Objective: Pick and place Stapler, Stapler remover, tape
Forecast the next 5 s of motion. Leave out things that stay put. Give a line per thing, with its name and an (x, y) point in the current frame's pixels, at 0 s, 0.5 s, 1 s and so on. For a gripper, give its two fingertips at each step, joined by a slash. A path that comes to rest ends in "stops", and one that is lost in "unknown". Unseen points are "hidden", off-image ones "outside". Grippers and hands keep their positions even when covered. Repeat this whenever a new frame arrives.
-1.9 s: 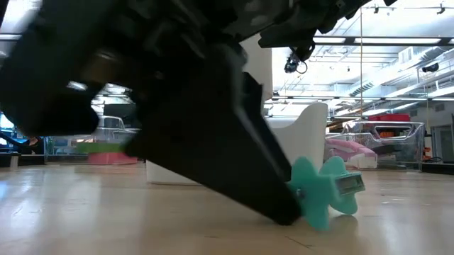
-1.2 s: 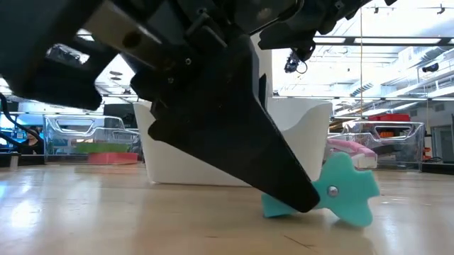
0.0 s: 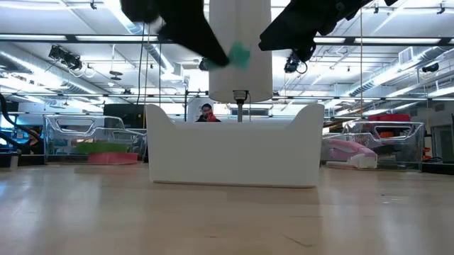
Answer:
teal staple remover: (231, 58) (236, 88) hidden hidden hidden hidden hidden hidden hidden hidden hidden
robot's left gripper: (225, 61)/(226, 64) (226, 89)/(232, 94) (197, 64)/(195, 60) (4, 1)/outside outside outside outside outside outside outside outside
robot's right gripper: (262, 40)/(261, 47) (263, 41)/(262, 48) (264, 43)/(263, 50) (264, 44)/(263, 50) (264, 43)/(263, 50) (261, 39)/(260, 45) (265, 45)/(263, 51) (271, 54)/(268, 59) stops

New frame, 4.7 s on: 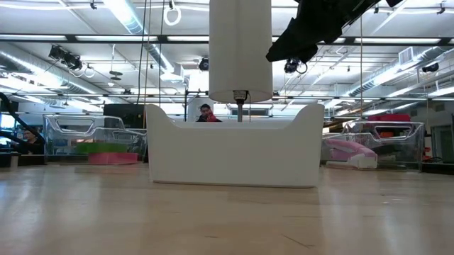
robot's left gripper: outside outside outside outside outside outside outside (195, 30)/(195, 30) (224, 38)/(225, 37) (225, 39)/(228, 36) (213, 17)/(214, 15)
robot's right gripper: (271, 54)/(268, 59) (271, 54)/(268, 59) (271, 54)/(269, 59) (271, 54)/(269, 59) (271, 54)/(269, 59) (271, 54)/(269, 59) (271, 54)/(268, 59) (271, 54)/(269, 59) (271, 55)/(269, 59) (273, 55)/(270, 60) (321, 17)/(315, 28)

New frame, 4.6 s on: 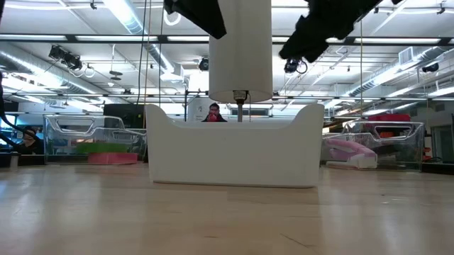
green tape roll: hidden hidden hidden hidden hidden hidden (453, 190) (453, 190) (452, 187) (441, 142) (407, 82)
robot's left gripper: (222, 38)/(224, 36) (203, 11)/(204, 11) outside outside stops
robot's right gripper: (284, 50)/(281, 56) outside/(337, 12) outside outside outside outside outside outside outside outside (410, 101)/(403, 107)

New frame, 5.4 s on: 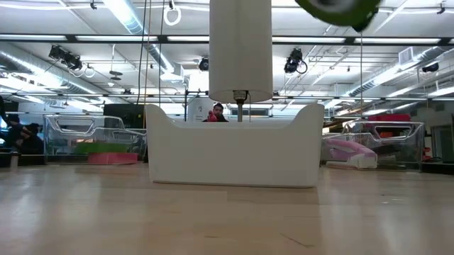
green tape roll: (336, 4) hidden hidden (266, 1) (266, 1) (266, 1) (264, 1) (260, 0) (253, 1) (245, 4) (203, 31)
robot's right gripper: (318, 3)/(317, 10) outside outside outside outside outside outside outside outside outside outside

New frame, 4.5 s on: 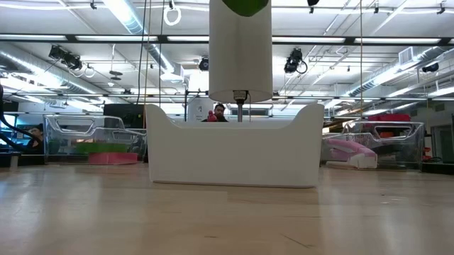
green tape roll: (245, 4) (203, 31) (161, 59) (124, 81) (103, 94) (97, 117) (99, 131) (99, 137) (98, 141) stops
robot's left gripper: outside outside (178, 33)/(183, 27) (120, 69)/(126, 71) (105, 82)/(111, 86) (103, 110)/(107, 115) (99, 118)/(106, 125) (100, 112)/(113, 128) (134, 69)/(145, 76) (121, 48)/(118, 44) (118, 72)/(101, 58)
robot's right gripper: outside outside outside outside outside outside outside outside outside outside (340, 21)/(341, 25)

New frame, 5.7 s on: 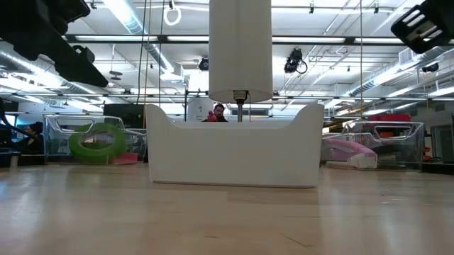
robot's left gripper: (106, 83)/(77, 59) (95, 127)/(64, 111) (101, 99)/(71, 70) (122, 87)/(114, 60) (124, 70)/(120, 40) (124, 70)/(120, 40) (124, 70)/(120, 40) (124, 70)/(120, 40) (124, 70)/(120, 40) (124, 69)/(108, 44) (119, 63)/(88, 44)
robot's right gripper: outside outside outside/(428, 60) (365, 31)/(356, 46) (359, 39)/(353, 53) (366, 34)/(358, 49) (375, 48)/(363, 57) (366, 55)/(357, 61) stops

